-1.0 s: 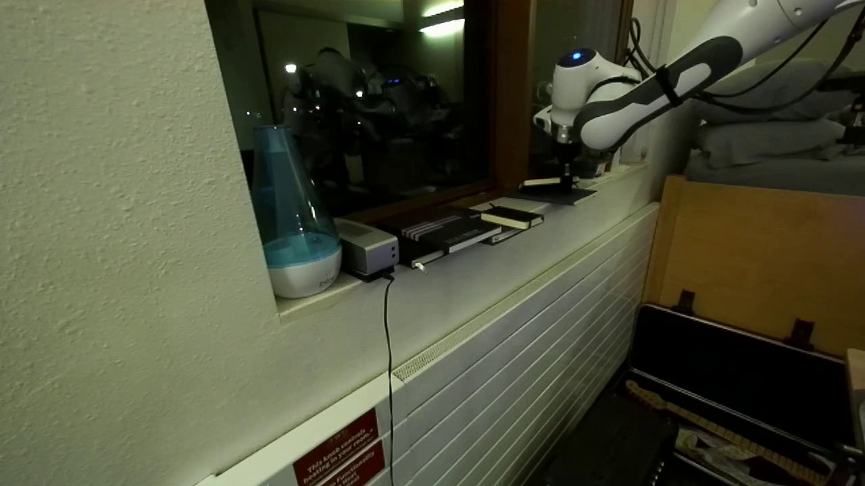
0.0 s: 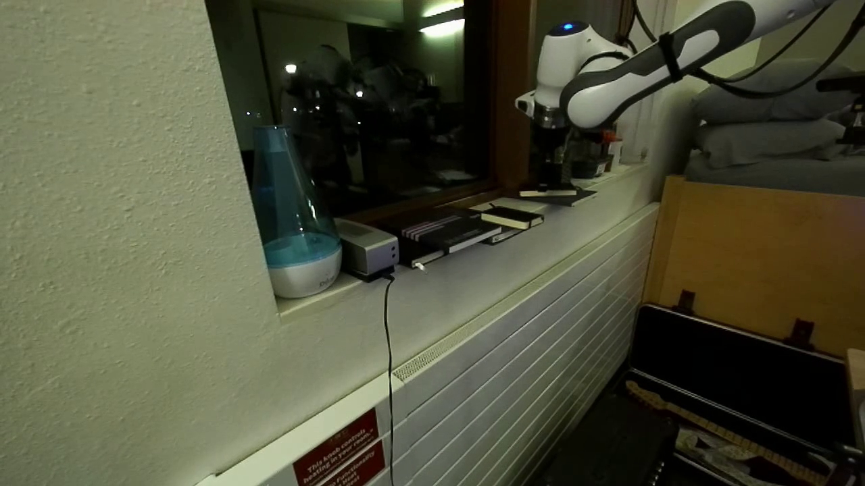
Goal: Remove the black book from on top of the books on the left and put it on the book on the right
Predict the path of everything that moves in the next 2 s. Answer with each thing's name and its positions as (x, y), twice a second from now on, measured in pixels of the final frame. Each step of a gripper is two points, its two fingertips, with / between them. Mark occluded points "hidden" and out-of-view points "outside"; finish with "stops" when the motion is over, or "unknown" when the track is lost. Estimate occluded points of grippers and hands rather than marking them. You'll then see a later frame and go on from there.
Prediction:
gripper: (542, 168)/(542, 190) (546, 170)/(553, 190) (584, 157)/(598, 176) (616, 160)/(630, 183) (638, 176)/(649, 203)

